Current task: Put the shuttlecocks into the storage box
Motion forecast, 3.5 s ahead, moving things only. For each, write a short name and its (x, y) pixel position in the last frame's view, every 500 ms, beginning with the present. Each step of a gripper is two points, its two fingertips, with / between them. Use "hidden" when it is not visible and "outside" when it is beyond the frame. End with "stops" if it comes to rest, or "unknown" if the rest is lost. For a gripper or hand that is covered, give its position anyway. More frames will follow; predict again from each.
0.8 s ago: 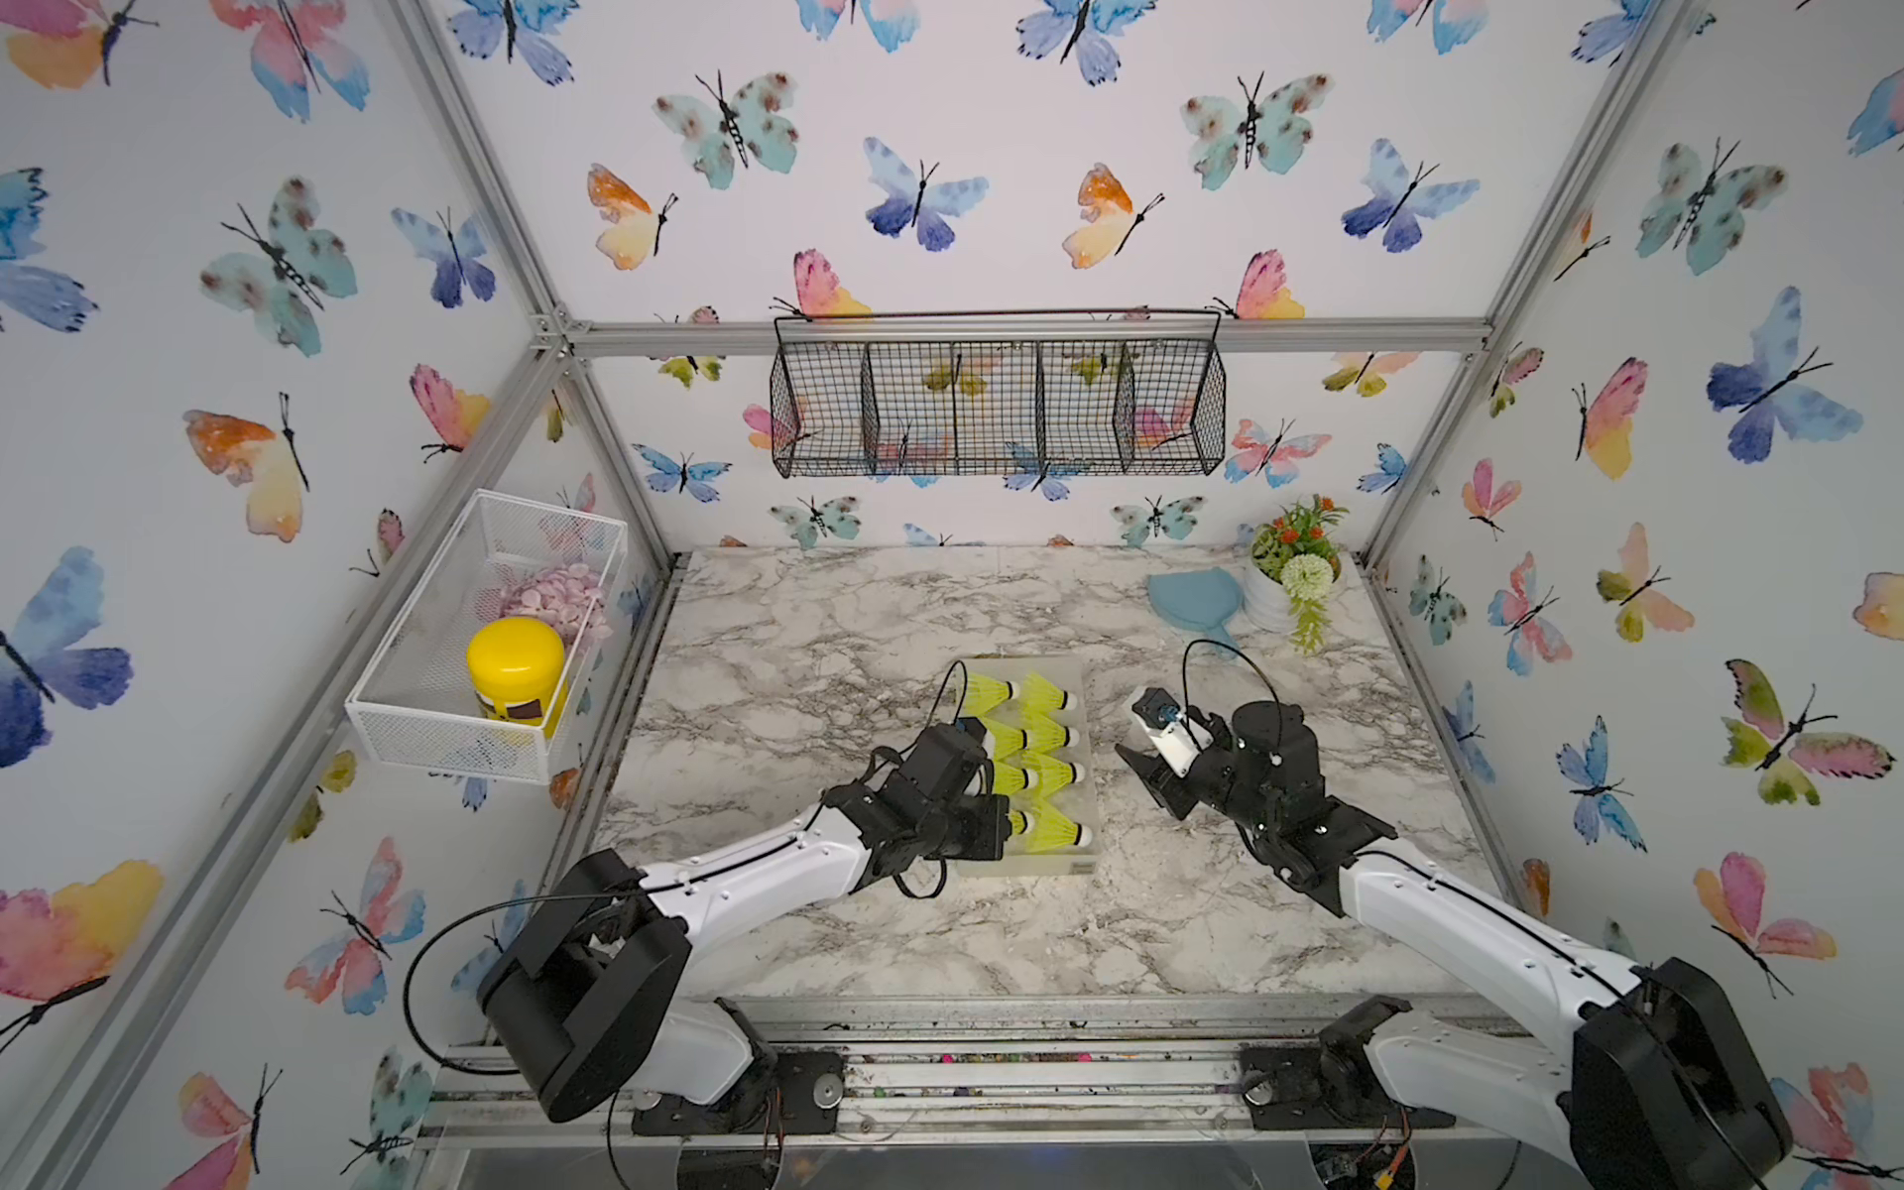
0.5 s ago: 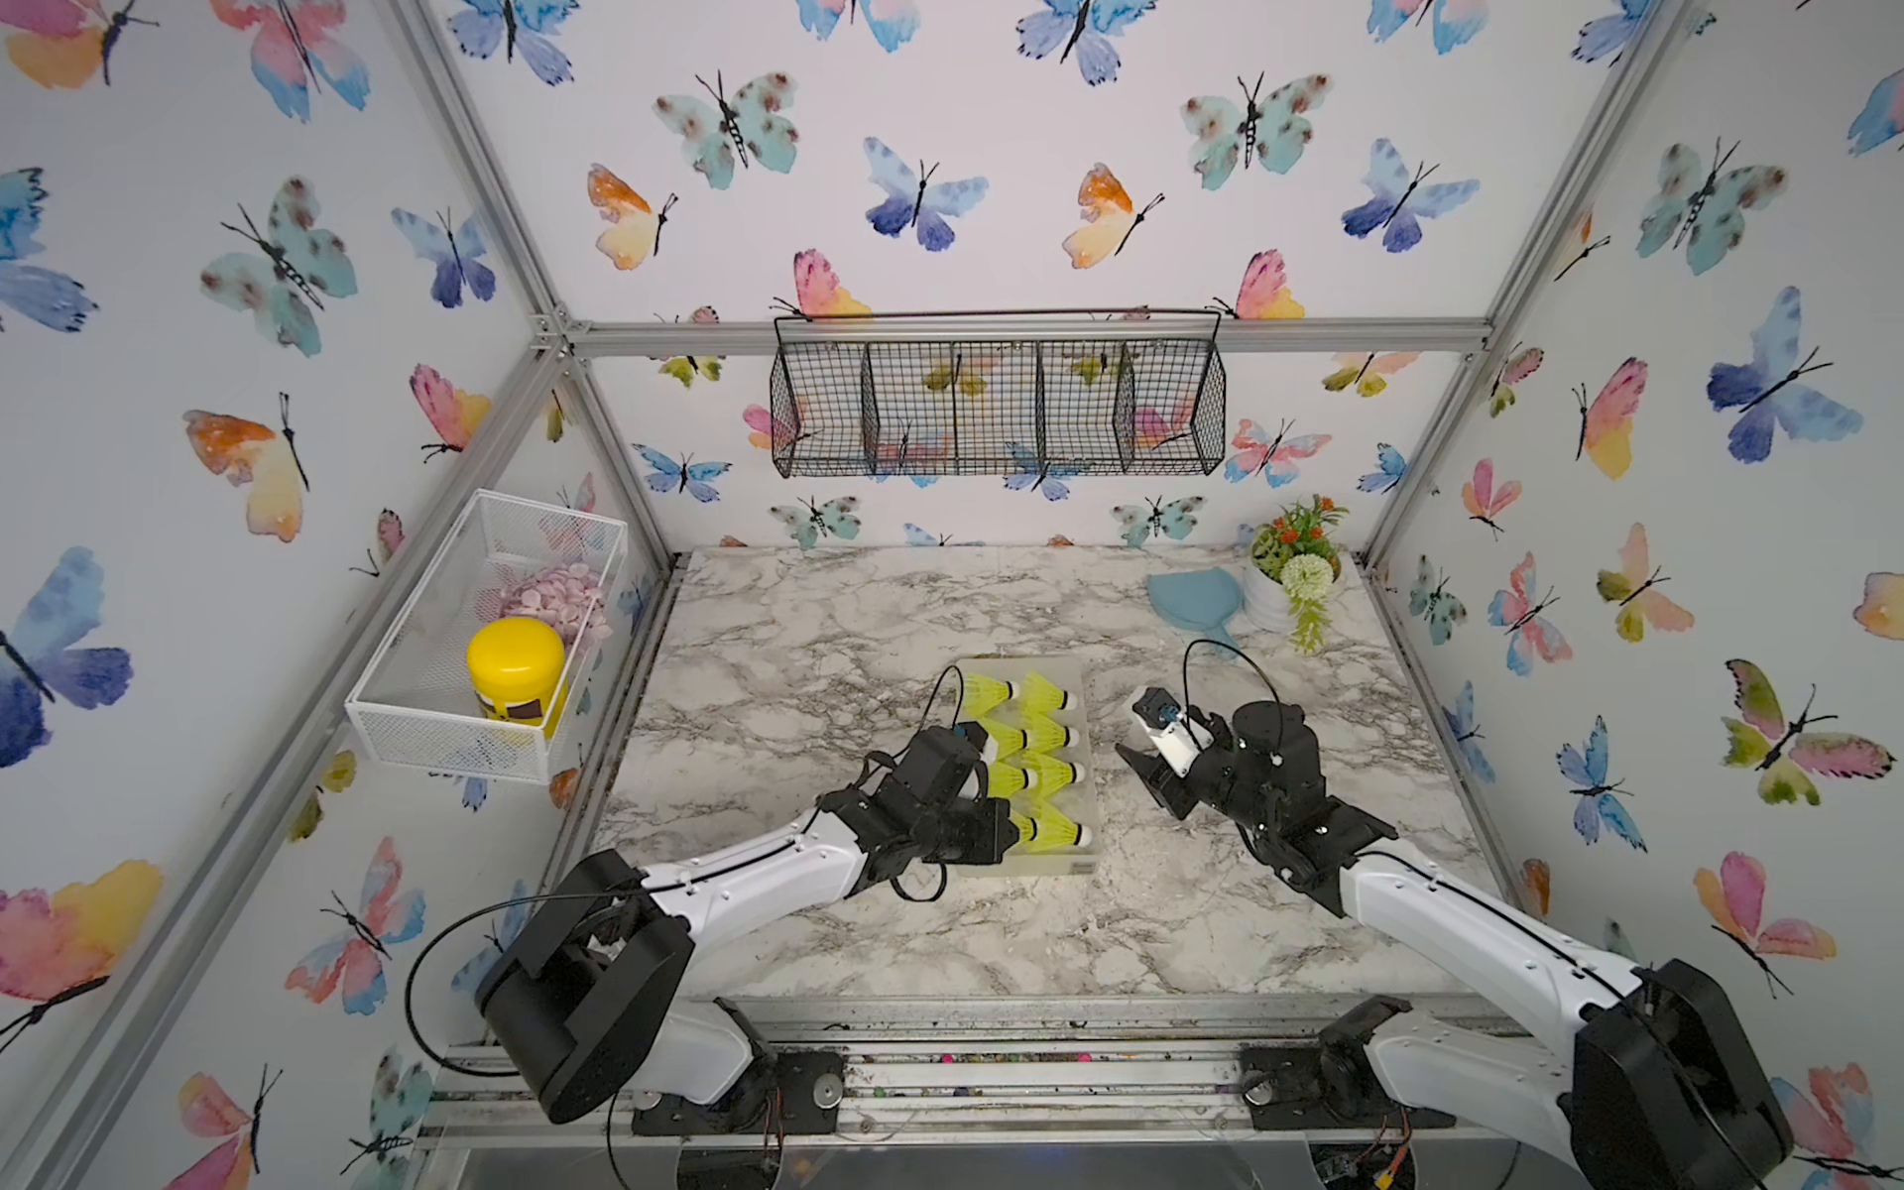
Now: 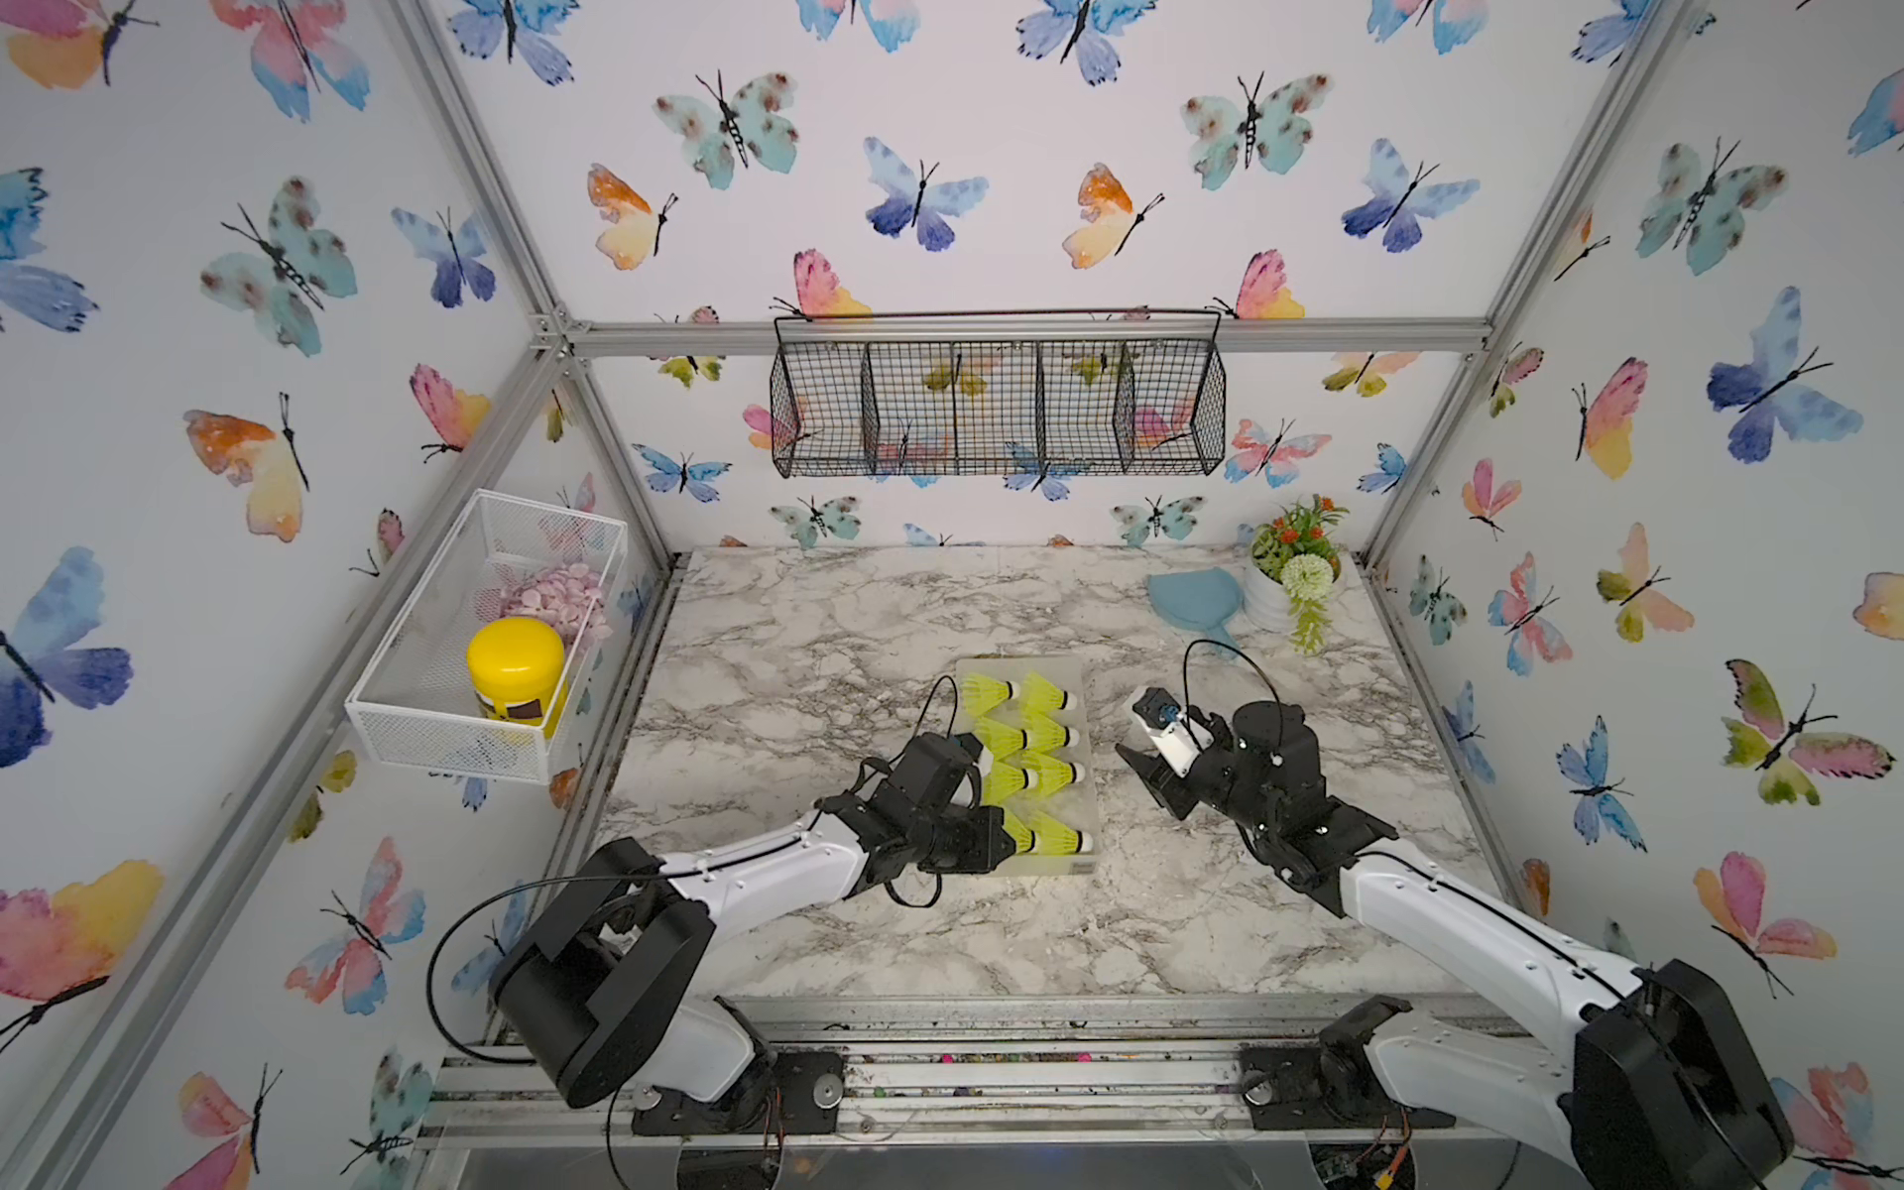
left gripper: (1003, 824)/(1014, 845) (994, 797)/(1020, 836) (928, 757)/(973, 801) (805, 745)/(914, 746) (709, 749)/(814, 728) (684, 742)/(786, 719) (696, 743)/(797, 722) (709, 744)/(810, 728)
right gripper: (1116, 744)/(1184, 705) (1116, 744)/(1184, 705) (1139, 734)/(1215, 705) (1188, 722)/(1273, 709) (1224, 718)/(1318, 716) (1243, 717)/(1341, 727) stops

